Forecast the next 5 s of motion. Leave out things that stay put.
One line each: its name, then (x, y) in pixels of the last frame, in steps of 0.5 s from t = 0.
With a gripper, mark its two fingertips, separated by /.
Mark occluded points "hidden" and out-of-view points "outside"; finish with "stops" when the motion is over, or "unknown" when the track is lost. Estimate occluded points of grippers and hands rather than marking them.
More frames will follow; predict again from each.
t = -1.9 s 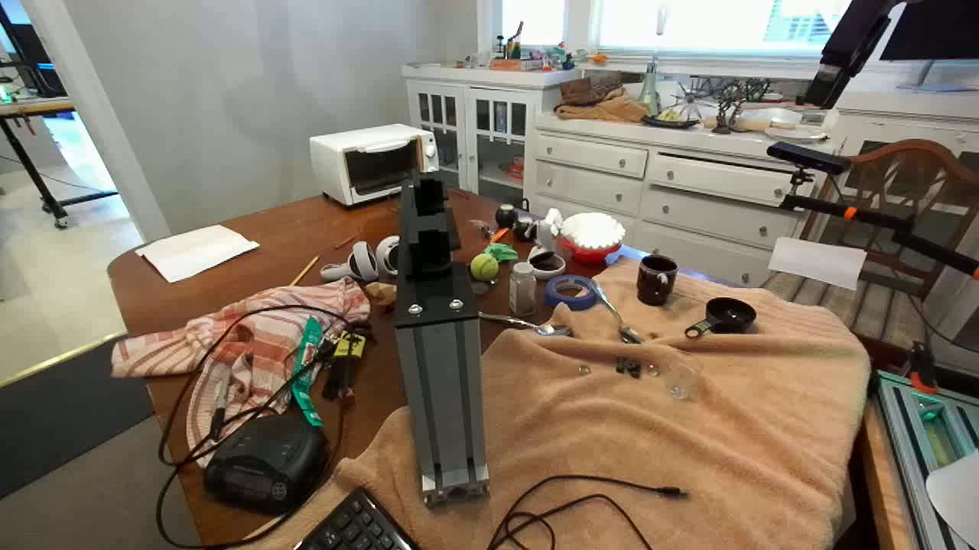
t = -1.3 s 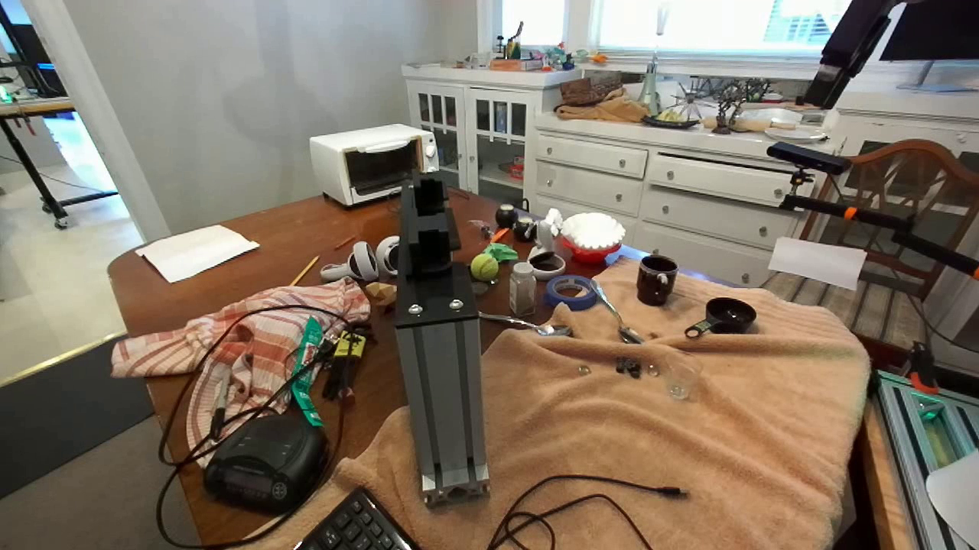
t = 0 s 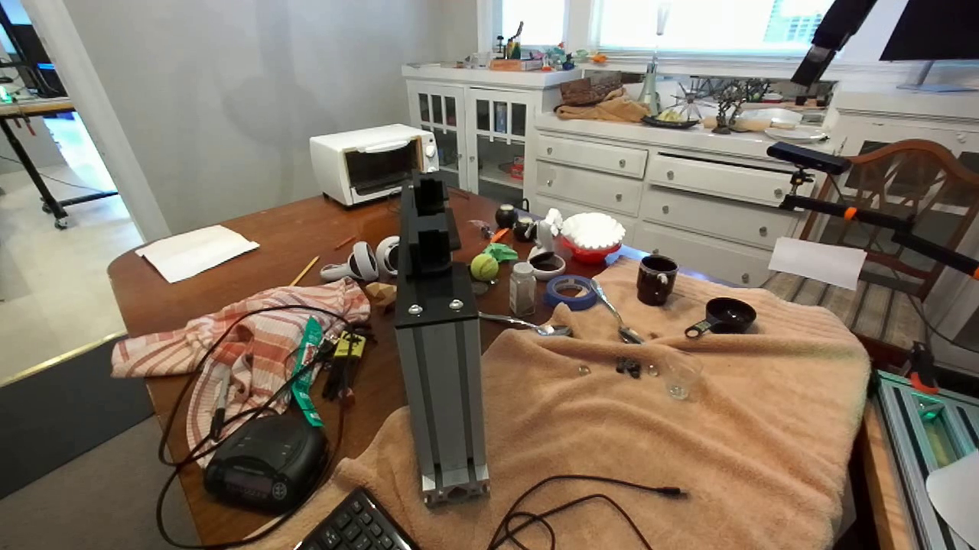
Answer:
gripper: (806, 82)/(799, 86) (728, 7)/(730, 23) outside outside outside outside outside outside (491, 7)/(563, 13) (516, 25)/(594, 24) (541, 27)/(592, 39)

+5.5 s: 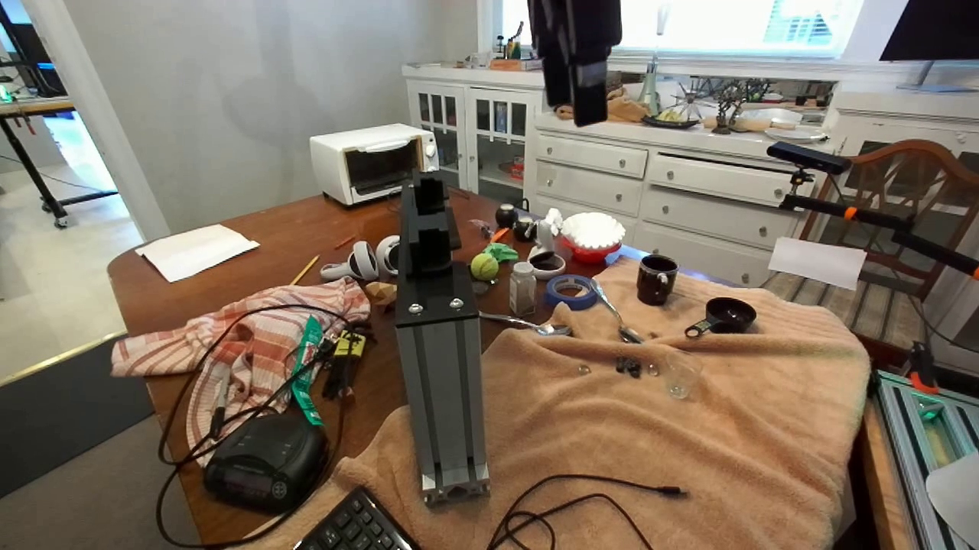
gripper: (560, 105)/(587, 123) (450, 162)/(454, 160) (414, 166)/(416, 176) (433, 176)/(439, 203) (421, 174)/(427, 202) (426, 188)/(435, 224) (436, 201)/(447, 234) (438, 218)/(449, 250) (440, 224)/(445, 255) (429, 221)/(425, 253) (422, 219)/(417, 254)

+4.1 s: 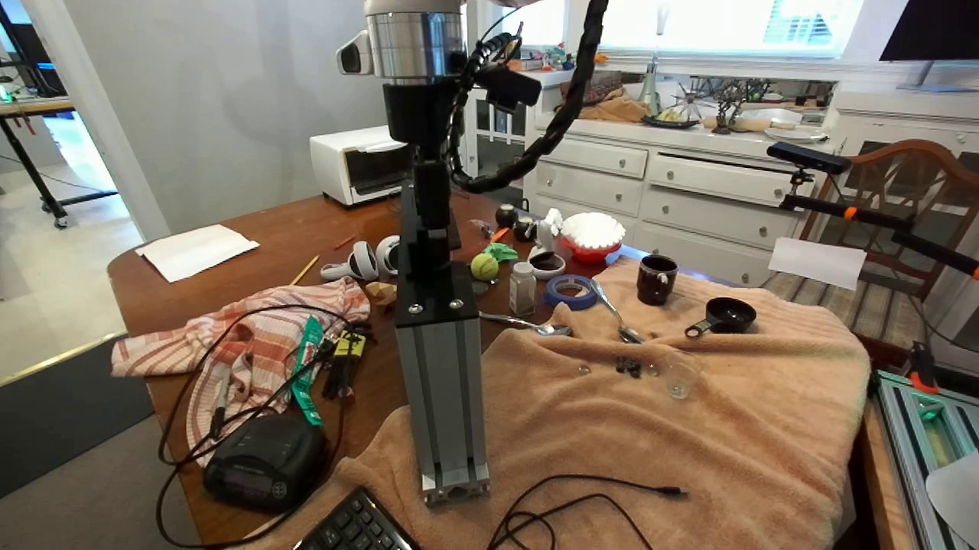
teal scoop with black block handle: (436, 284) (436, 284) (436, 284) (436, 284) (436, 284) (439, 282) (478, 250) (518, 218) (548, 201) (563, 211) (576, 227)
gripper: (438, 224)/(442, 255) (425, 220)/(419, 253) (423, 219)/(418, 255) (425, 222)/(431, 258) (428, 232)/(434, 258) (435, 235)/(436, 253) (469, 201)/(469, 217) (531, 157)/(528, 174) (549, 160)/(541, 178) (569, 181)/(557, 198) (583, 205)/(565, 218)

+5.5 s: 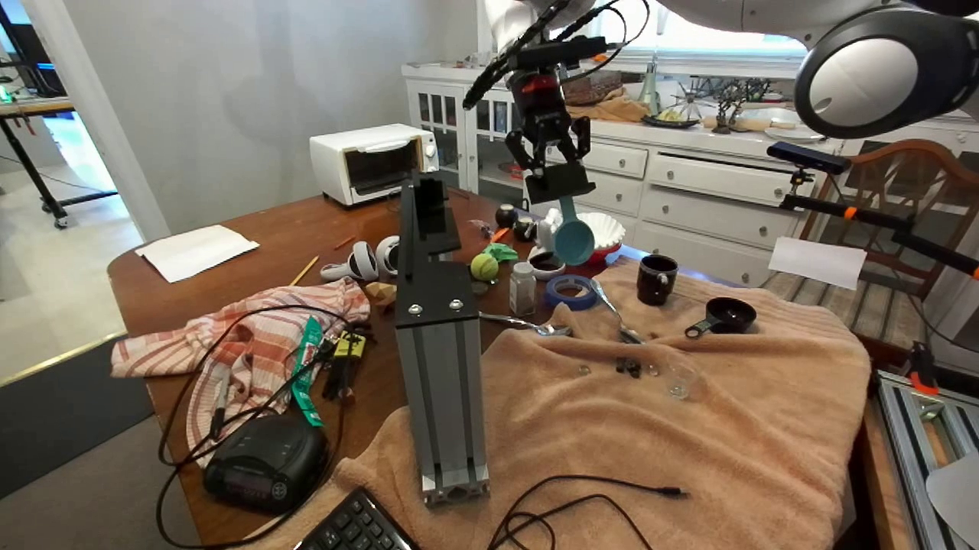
teal scoop with black block handle: (566, 212) (559, 210) (499, 205) (475, 200) (462, 197) (465, 204) (482, 216) (499, 228) (499, 231) (491, 228) (488, 226)
gripper: (577, 186)/(552, 192) (575, 184)/(550, 190) (517, 183)/(492, 183) (496, 180)/(474, 181) (477, 185)/(455, 185) (477, 187)/(457, 188) (487, 196)/(469, 200) (507, 210)/(490, 214) (521, 217)/(503, 222) (496, 208)/(478, 210) (500, 210)/(482, 213)

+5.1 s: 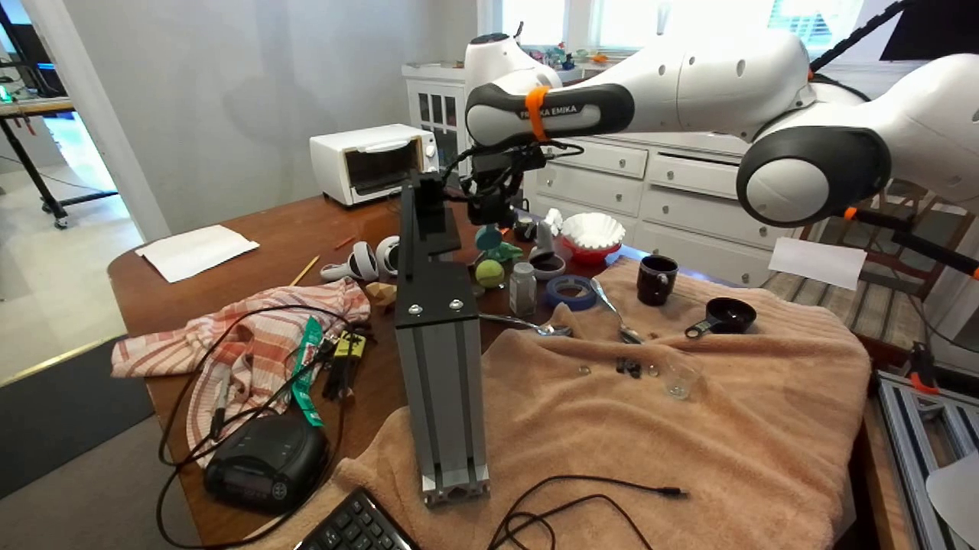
teal scoop with black block handle: (488, 226) (514, 236) (521, 245) (517, 245) (512, 243) (499, 239) (489, 239) (492, 243) (504, 251) (511, 254) (517, 257)
tennis ball: (489, 273) (489, 273) (489, 273) (488, 273) (487, 273) (482, 272) (479, 272) (481, 274) (487, 282) (488, 288) (489, 293)
gripper: (502, 210)/(484, 214) (525, 218)/(507, 224) (532, 231)/(513, 237) (532, 230)/(513, 237) (526, 228)/(508, 234) (511, 220)/(494, 226) (498, 225)/(481, 230) (505, 228)/(487, 233) (514, 236)/(495, 239) (517, 238)/(496, 239) (526, 240)/(506, 241)

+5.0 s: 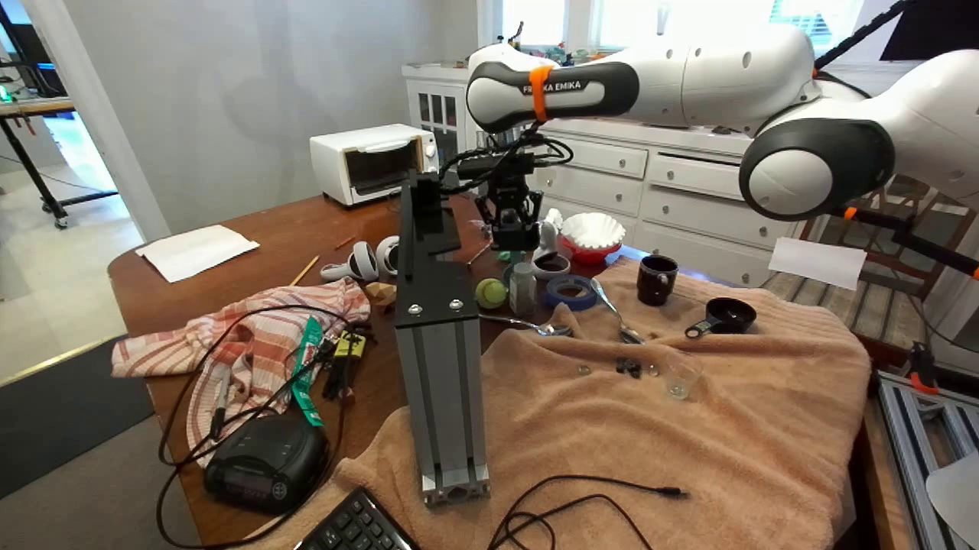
teal scoop with black block handle: (517, 257) (519, 258) (508, 261) (502, 270) (504, 280) (511, 283) (513, 282) (524, 279) (519, 276) (514, 273) (517, 266)
tennis ball: (489, 293) (491, 298) (491, 298) (495, 301) (502, 307) stops
clear glass shaker: (523, 289) (523, 289) (523, 289) (527, 289) (533, 289) (538, 289) stops
gripper: (526, 240)/(506, 241) (529, 242)/(509, 243) (515, 242)/(497, 240) (505, 250)/(485, 248) (517, 259)/(496, 260) (520, 261)/(499, 262) (521, 260)/(501, 261) (532, 260)/(513, 262) (536, 262)/(517, 265) (519, 256)/(502, 254) (521, 248)/(507, 245)

